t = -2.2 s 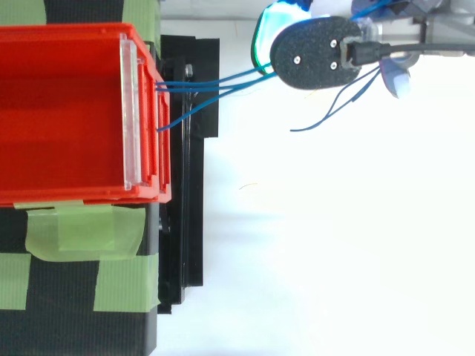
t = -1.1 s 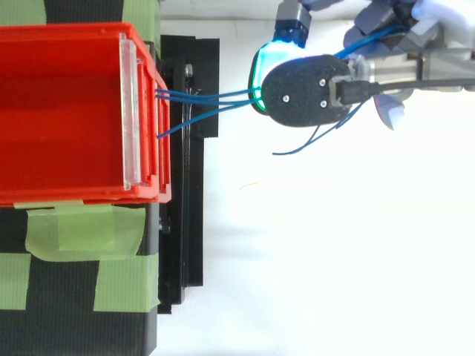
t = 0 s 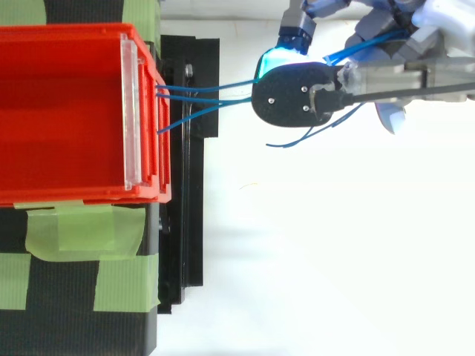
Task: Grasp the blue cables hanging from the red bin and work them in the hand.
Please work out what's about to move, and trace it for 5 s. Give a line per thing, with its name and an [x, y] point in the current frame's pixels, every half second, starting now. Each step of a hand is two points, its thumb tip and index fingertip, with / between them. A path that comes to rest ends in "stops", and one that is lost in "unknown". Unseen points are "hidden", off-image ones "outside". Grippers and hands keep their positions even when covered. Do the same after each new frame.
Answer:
robot hand: [255, 99]/[270, 107] [240, 103]/[254, 102] [226, 108]/[230, 102] [219, 116]/[207, 109] [219, 129]/[206, 119] [222, 149]/[217, 128] [224, 154]/[227, 134] [217, 147]/[226, 133] [199, 130]/[200, 119] [199, 123]/[197, 117] [215, 129]/[215, 126]

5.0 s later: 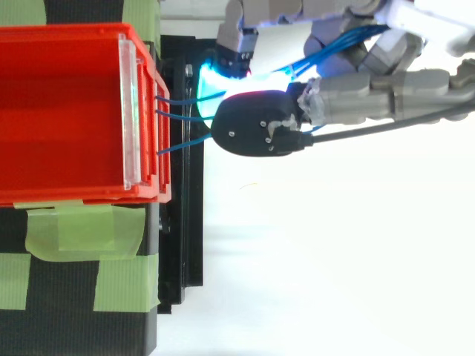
blue cable bundle: [272, 92] [277, 94] [283, 91] [286, 83] [289, 76] [289, 77] [290, 77] [291, 76] [296, 92] [302, 113] [305, 121]
robot hand: [215, 129]/[215, 126] [233, 132]/[224, 124] [251, 128]/[233, 118] [258, 114]/[234, 106] [263, 106]/[233, 96] [265, 107]/[234, 97] [270, 112]/[230, 96] [273, 112]/[229, 97] [275, 133]/[238, 125] [284, 179]/[245, 144] [304, 217]/[254, 151]

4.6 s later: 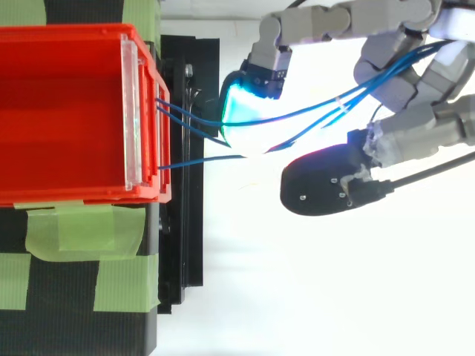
blue cable bundle: [303, 117] [305, 121] [305, 117] [303, 111] [292, 96] [280, 82] [271, 72] [263, 63] [258, 58] [259, 63] [254, 64]
robot hand: [286, 188]/[246, 147] [309, 224]/[256, 152] [314, 225]/[262, 151] [309, 207]/[270, 150] [302, 166]/[279, 131] [293, 139]/[278, 108] [284, 122]/[270, 88] [273, 106]/[261, 69] [270, 106]/[257, 59] [263, 113]/[259, 64] [246, 104]/[254, 57]

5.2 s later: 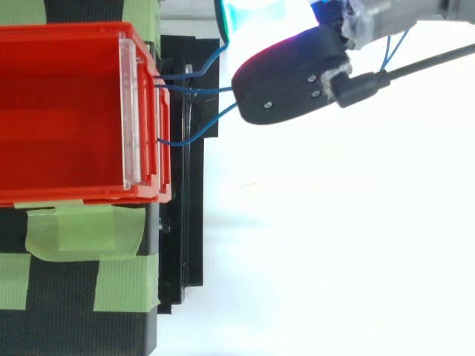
blue cable bundle: [251, 62] [269, 77] [287, 96] [291, 102] [300, 106] [313, 119] [319, 133] [318, 119] [321, 129] [311, 189] [307, 197]
robot hand: [237, 96]/[251, 49] [251, 119]/[272, 74] [258, 155]/[281, 108] [257, 167]/[280, 118] [274, 171]/[294, 128] [281, 220]/[292, 155] [288, 249]/[286, 159] [267, 258]/[269, 145] [266, 271]/[264, 151] [282, 338]/[262, 217] [291, 353]/[272, 241]

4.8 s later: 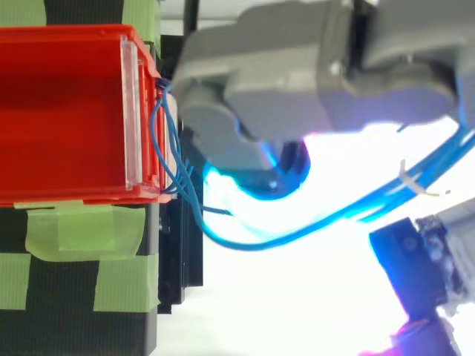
blue cable bundle: [309, 196] [305, 198] [301, 201] [300, 208] [351, 276] [341, 261] [331, 241] [364, 272] [397, 303] [377, 303] [356, 304]
robot hand: [286, 355]/[264, 233] [298, 347]/[284, 253] [311, 339]/[304, 272] [322, 348]/[306, 295] [339, 355]/[308, 336] [330, 353]/[311, 297] [327, 353]/[317, 281] [344, 354]/[328, 318] [360, 355]/[338, 355] [356, 355]/[335, 355] [353, 355]/[332, 355]

